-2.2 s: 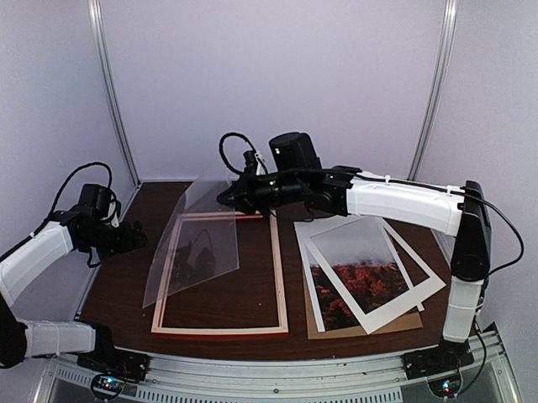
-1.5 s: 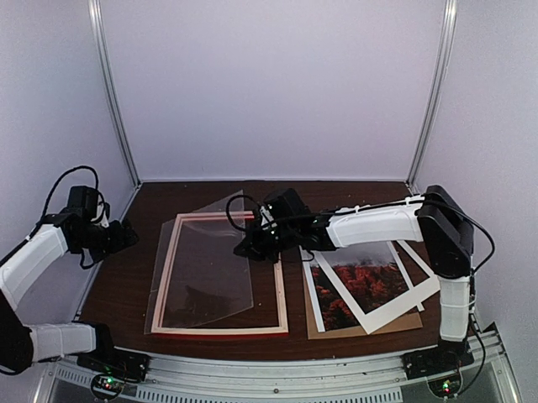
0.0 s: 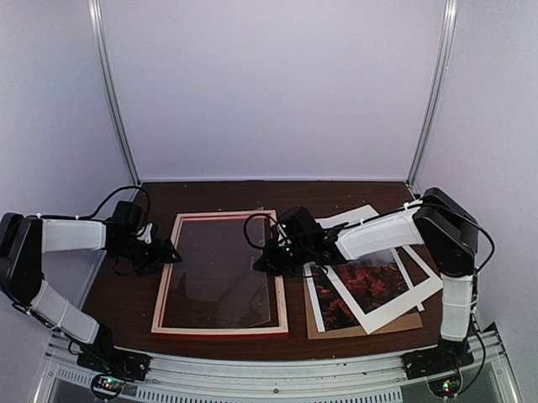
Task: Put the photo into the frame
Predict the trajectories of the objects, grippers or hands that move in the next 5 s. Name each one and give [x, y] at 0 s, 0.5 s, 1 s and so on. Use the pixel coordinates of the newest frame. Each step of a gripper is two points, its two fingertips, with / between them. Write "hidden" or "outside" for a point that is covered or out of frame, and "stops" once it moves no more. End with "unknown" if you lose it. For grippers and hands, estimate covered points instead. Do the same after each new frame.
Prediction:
robot's left gripper: [160, 269]/[181, 260] [161, 270]/[182, 260] [159, 268]/[181, 258] [159, 267]/[180, 257] [158, 266]/[180, 257] [158, 266]/[180, 257] [157, 266]/[179, 256] [154, 265]/[177, 255] [149, 263]/[174, 253] stops

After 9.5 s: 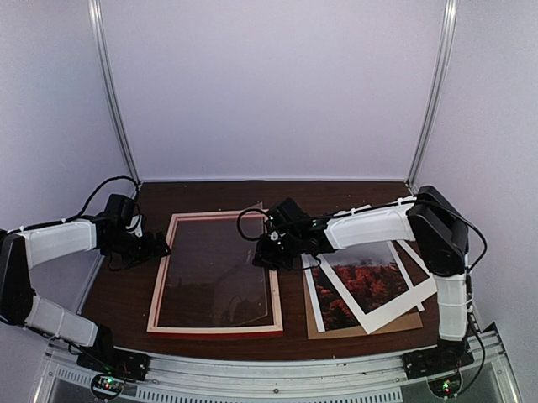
clear plastic sheet: [216, 265] [216, 265] [216, 265] [216, 265] [216, 265] [217, 264] [219, 264] [219, 262] [222, 260] [223, 258] [221, 254]
robot's left gripper: [145, 261]/[171, 252] [149, 264]/[172, 256] [159, 263]/[174, 257] [162, 262]/[170, 260] [163, 262]/[168, 261] [164, 262]/[169, 261] [165, 263]/[173, 260] [166, 263]/[176, 260] [172, 260]/[182, 256] [173, 257]/[187, 253] [172, 256]/[194, 249]
robot's right gripper: [254, 264]/[254, 264] [254, 265]/[254, 265] [254, 264]/[254, 264] [254, 264]/[254, 264] [254, 264]/[254, 264] [255, 263]/[255, 263] [257, 263]/[257, 263] [257, 262]/[257, 262] [260, 257]/[260, 257] [259, 254]/[259, 254] [256, 248]/[256, 248]

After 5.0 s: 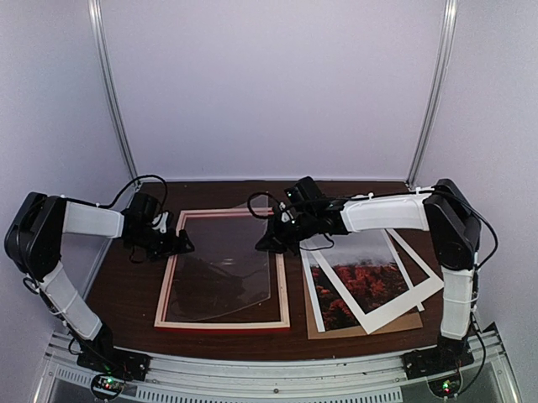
clear plastic sheet: [221, 254] [221, 254] [221, 256] [221, 259] [221, 260] [222, 262] stops
robot's left gripper: [172, 256]/[194, 249] [171, 256]/[194, 249] [171, 256]/[193, 249] [171, 256]/[193, 249] [170, 256]/[193, 250] [169, 257]/[192, 251] [160, 241]/[184, 235] [199, 256]/[223, 251] [217, 267]/[240, 260] stops
robot's right gripper: [256, 249]/[256, 249] [256, 249]/[256, 249] [257, 250]/[257, 250] [257, 254]/[257, 254] [258, 257]/[258, 258] [258, 265]/[264, 268] [257, 266]/[267, 271] [258, 267]/[269, 272] [259, 267]/[269, 272] [261, 267]/[272, 271] [266, 263]/[277, 266]

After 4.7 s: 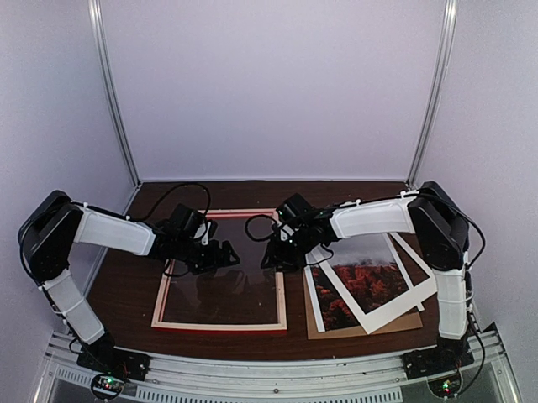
white mat border: [370, 261] [370, 261] [370, 261] [370, 261] [370, 261] [370, 261] [366, 262] [360, 264] [357, 265] stops
robot's left gripper: [216, 268]/[239, 261] [215, 268]/[238, 261] [214, 267]/[238, 261] [203, 233]/[230, 232] [208, 235]/[236, 238] [259, 254]/[287, 265] [296, 275]/[323, 288] [304, 280]/[330, 289] [308, 279]/[333, 283] stops
robot's right gripper: [263, 266]/[275, 269] [267, 260]/[279, 262] [262, 256]/[274, 258] [286, 250]/[300, 250] [359, 226]/[388, 229] [404, 239]/[429, 247] [403, 249]/[425, 257] [402, 257]/[418, 265] [403, 263]/[412, 269] [402, 264]/[410, 269] [404, 265]/[415, 271]

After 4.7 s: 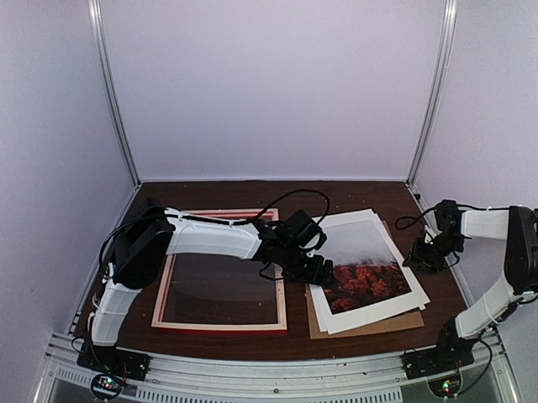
white mat border: [355, 265] [354, 265] [352, 265] [352, 263] [350, 260] [348, 258] [350, 257] [375, 256] [382, 256] [382, 256] [377, 256]
robot's right gripper: [403, 264]/[415, 270] [404, 266]/[414, 271] [402, 267]/[410, 272] [401, 267]/[408, 271] [400, 264]/[406, 268] [390, 264]/[398, 269] [385, 268]/[391, 269] [391, 267]/[395, 268] [400, 252]/[419, 256] [422, 249]/[443, 257] [422, 252]/[440, 262]

